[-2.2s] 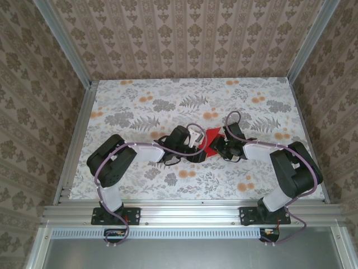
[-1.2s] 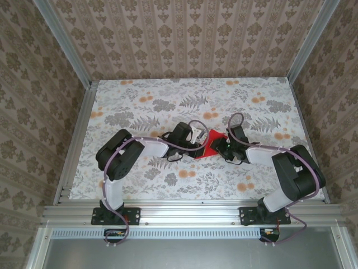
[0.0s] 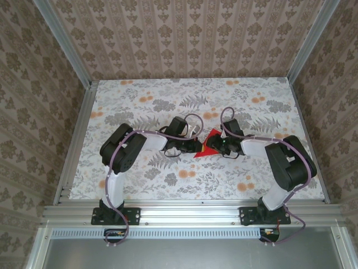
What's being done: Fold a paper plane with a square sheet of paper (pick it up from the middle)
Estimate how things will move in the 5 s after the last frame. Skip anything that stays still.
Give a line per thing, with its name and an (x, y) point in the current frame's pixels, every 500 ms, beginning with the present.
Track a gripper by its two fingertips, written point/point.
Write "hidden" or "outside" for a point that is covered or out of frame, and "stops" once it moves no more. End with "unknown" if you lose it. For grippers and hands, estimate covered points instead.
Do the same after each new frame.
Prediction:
robot's left gripper: (203, 150)/(203, 150) (198, 147)/(201, 147) (196, 148)/(201, 148) (196, 147)/(201, 149) (200, 148)/(200, 148) (203, 150)/(203, 150) (205, 150)/(205, 150) (204, 150)/(204, 150) (202, 148)/(202, 148) (201, 147)/(202, 147) (196, 144)/(201, 143)
robot's right gripper: (208, 144)/(213, 147) (207, 142)/(212, 145) (208, 141)/(213, 145) (208, 141)/(213, 145) (207, 140)/(213, 145) (213, 142)/(221, 146) (213, 143)/(222, 147) (213, 141)/(221, 144) stops

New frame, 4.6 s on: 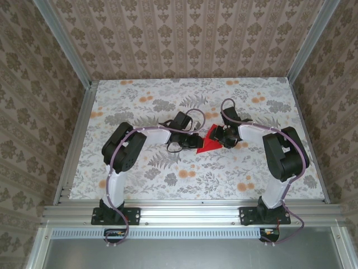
robot's left gripper: (200, 146)/(202, 146) (197, 143)/(202, 143) (202, 145)/(206, 145) (205, 144)/(206, 144) (207, 146)/(207, 146) (208, 147)/(208, 147) (209, 147)/(209, 147) (209, 147)/(209, 146) (207, 146)/(210, 145) (203, 141)/(206, 141) (207, 145)/(210, 145)

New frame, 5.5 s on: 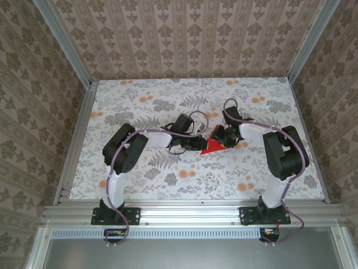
robot's right gripper: (214, 140)/(221, 144) (214, 140)/(221, 144) (215, 141)/(221, 145) (215, 141)/(221, 145) (215, 141)/(221, 145) (214, 140)/(221, 144) (216, 135)/(223, 139) (208, 137)/(210, 138) (210, 140)/(212, 141) (213, 136)/(214, 137) (213, 136)/(215, 137)

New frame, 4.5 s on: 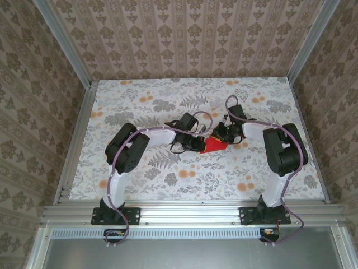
robot's left gripper: (204, 150)/(204, 150) (203, 150)/(204, 150) (203, 143)/(206, 143) (205, 143)/(209, 143) (208, 143)/(210, 143) (209, 144)/(209, 144) (209, 143)/(210, 143) (211, 142)/(213, 142) stops
robot's right gripper: (213, 136)/(214, 137) (213, 136)/(215, 137) (213, 134)/(215, 136) (212, 134)/(215, 136) (212, 134)/(214, 135) (215, 132)/(219, 135) (217, 140)/(221, 142) stops

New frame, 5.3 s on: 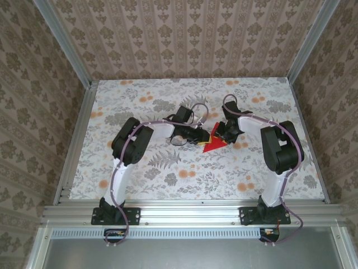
red paper: (217, 138) (217, 138) (217, 138) (217, 138) (217, 138) (217, 138) (217, 138) (217, 138) (216, 138) (211, 141) (205, 144)
robot's left gripper: (208, 142)/(210, 141) (204, 139)/(207, 138) (205, 144)/(208, 144) (204, 144)/(206, 144) (209, 139)/(210, 139) (208, 147)/(209, 147) (207, 147)/(207, 147) (207, 147)/(207, 147) (207, 147)/(207, 147) (197, 150)/(197, 150) (183, 165)/(183, 165)
robot's right gripper: (216, 137)/(222, 141) (216, 137)/(222, 141) (217, 137)/(223, 141) (217, 138)/(223, 142) (217, 138)/(223, 142) (217, 138)/(223, 142) (216, 137)/(222, 141) (211, 134)/(213, 136) (208, 140)/(209, 140) (202, 143)/(202, 143) (196, 147)/(196, 147)

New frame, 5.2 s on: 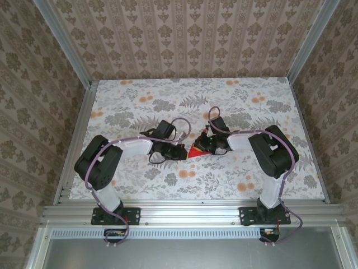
red paper: (203, 145) (202, 145) (202, 146) (201, 146) (200, 147) (200, 147) (200, 146) (202, 139) (204, 133) (211, 132) (188, 133)
robot's left gripper: (186, 158)/(186, 158) (190, 155)/(190, 155) (189, 155)/(189, 155) (189, 155)/(189, 155) (188, 155)/(188, 155) (184, 152)/(189, 152) (183, 145)/(190, 145) (181, 144)/(188, 143) (159, 134)/(170, 130) (131, 131)/(145, 124) (121, 126)/(135, 117)
robot's right gripper: (194, 147)/(194, 147) (191, 148)/(191, 149) (197, 144)/(197, 144) (204, 138)/(204, 139) (214, 131)/(214, 132) (217, 122)/(221, 126) (199, 139)/(206, 143) (193, 142)/(197, 145) (199, 131)/(199, 131) (212, 127)/(213, 127) (196, 141)/(198, 139)

